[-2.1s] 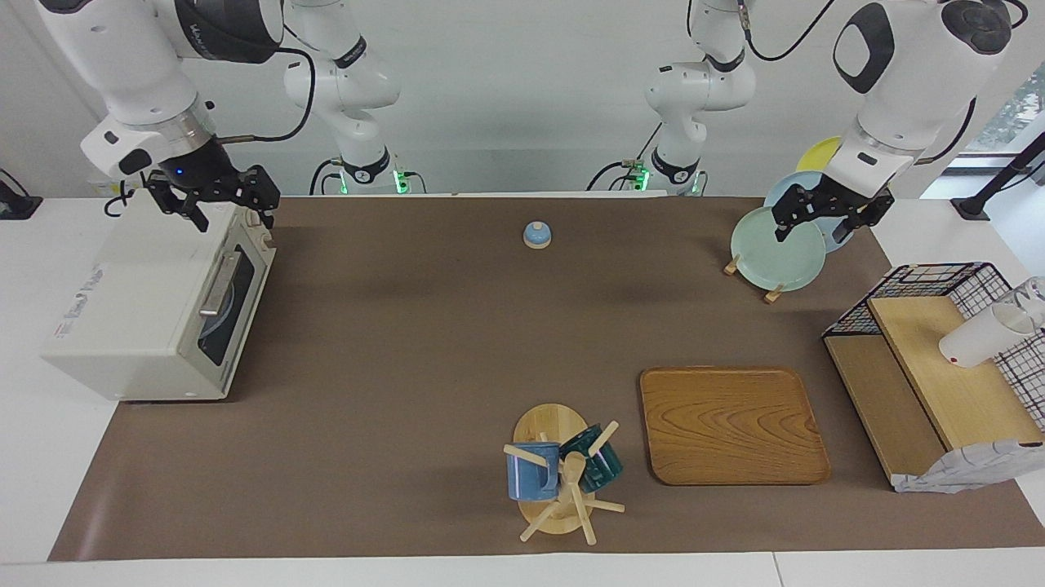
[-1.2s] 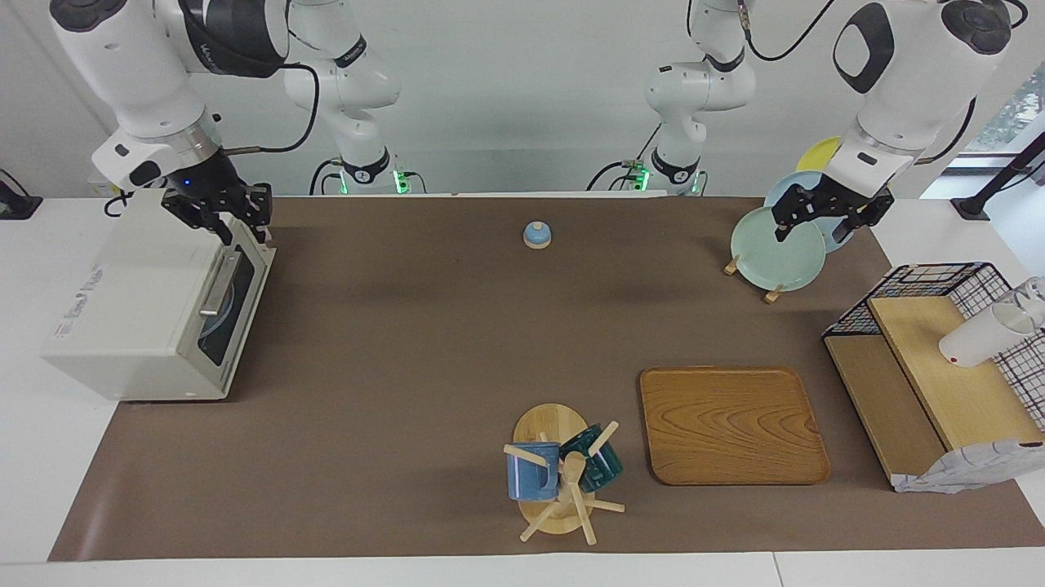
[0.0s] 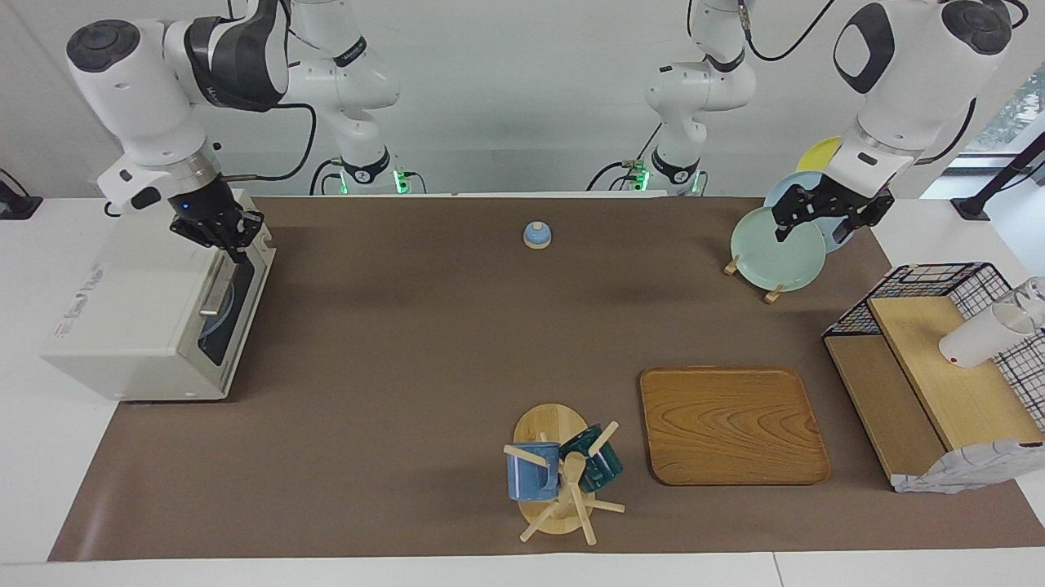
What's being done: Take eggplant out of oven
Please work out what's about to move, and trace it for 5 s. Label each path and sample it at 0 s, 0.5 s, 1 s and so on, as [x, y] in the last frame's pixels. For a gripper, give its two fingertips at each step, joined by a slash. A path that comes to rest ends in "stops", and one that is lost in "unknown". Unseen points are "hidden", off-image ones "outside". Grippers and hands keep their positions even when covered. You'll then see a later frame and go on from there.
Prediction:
toaster oven door: [230, 308] [230, 308] [230, 308] [230, 308] [230, 308] [235, 310] [253, 313] [275, 324] [284, 329] stops
robot's right gripper: [239, 259]/[240, 259] [236, 268]/[236, 268] [235, 277]/[236, 277] [226, 277]/[226, 277] [224, 276]/[224, 277] [239, 284]/[239, 284] [283, 297]/[283, 297] [319, 323]/[319, 323] [330, 338]/[330, 338] [356, 345]/[357, 345] [323, 318]/[348, 321]

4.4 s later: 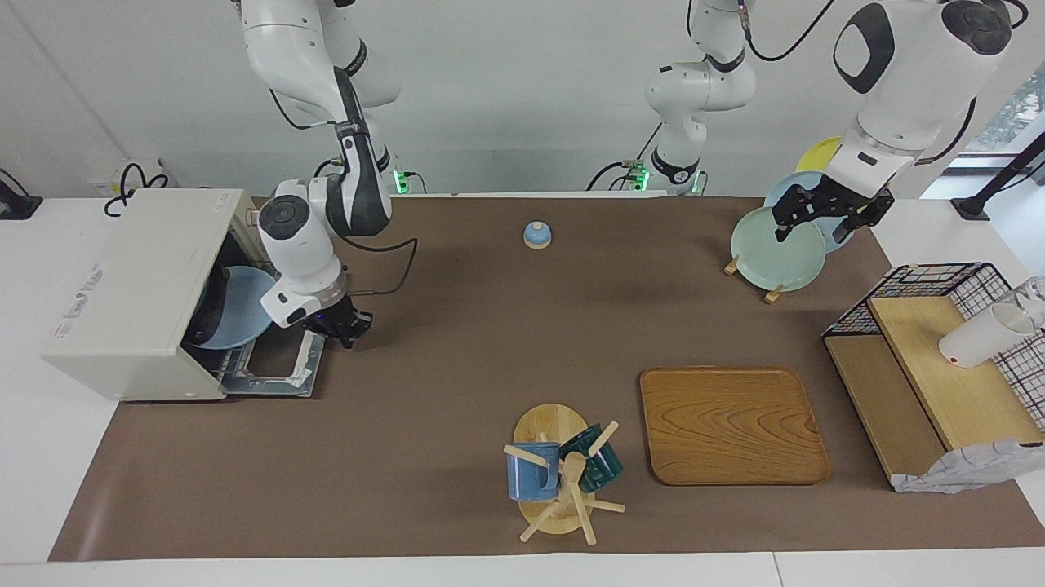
light blue plate: [230, 307] [230, 307] [230, 307] [231, 307] [240, 306] [272, 302] [383, 291] [503, 304] [534, 321] [540, 328] [540, 328]
dark purple eggplant: [209, 307] [209, 307] [209, 307] [210, 307] [221, 305] [254, 300] [364, 289] [487, 300] [519, 314] [536, 325] [544, 329]
robot's left gripper: [784, 237]/[837, 237] [783, 237]/[837, 237] [782, 237]/[836, 237] [782, 237]/[836, 237] [783, 237]/[837, 237] [784, 238]/[837, 237] [788, 240]/[842, 239] [799, 243]/[853, 242] [804, 246]/[858, 244] [798, 249]/[852, 248] [726, 269]/[782, 274]
robot's right gripper: [350, 345]/[351, 345] [335, 323]/[358, 326] [273, 303]/[297, 309] [270, 311]/[287, 314] [276, 302]/[278, 302] [315, 293]/[316, 293] [433, 282]/[435, 282] [560, 303]/[561, 303] [578, 320]/[579, 320] [576, 330]/[596, 332] [509, 328]/[509, 328]

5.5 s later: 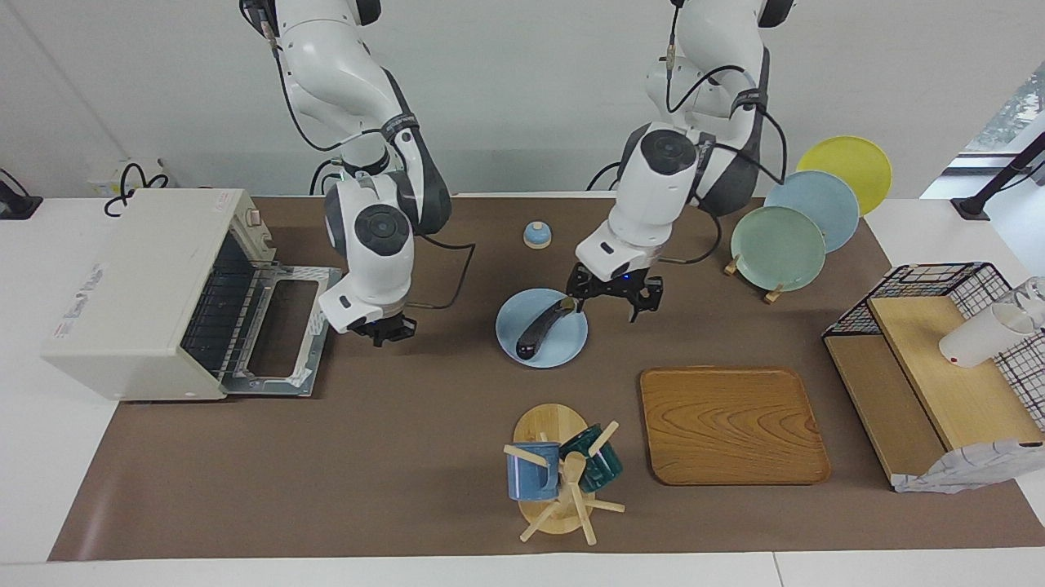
toaster oven door: [284, 329] [284, 329] [282, 327] [262, 316] [238, 310] stops
dark purple eggplant: [542, 328] [537, 331] [536, 333] [545, 337] [672, 362] [751, 402] [748, 411] [756, 415] stops
robot's left gripper: [583, 312]/[631, 320] [519, 332]/[562, 338] [520, 334]/[557, 342] [536, 339]/[549, 342] [662, 359]/[678, 360] [738, 403]/[753, 402] [735, 410]/[750, 409] [744, 415]/[760, 415] [738, 415]/[778, 415] [799, 354]/[847, 348] [818, 235]/[868, 229]
robot's right gripper: [379, 343]/[379, 343] [338, 347]/[339, 347] [327, 339]/[327, 339] [296, 310]/[296, 310] [254, 292]/[256, 292] [240, 267]/[248, 268] [261, 249]/[283, 250] [227, 231]/[284, 230] [206, 238]/[265, 236] stops

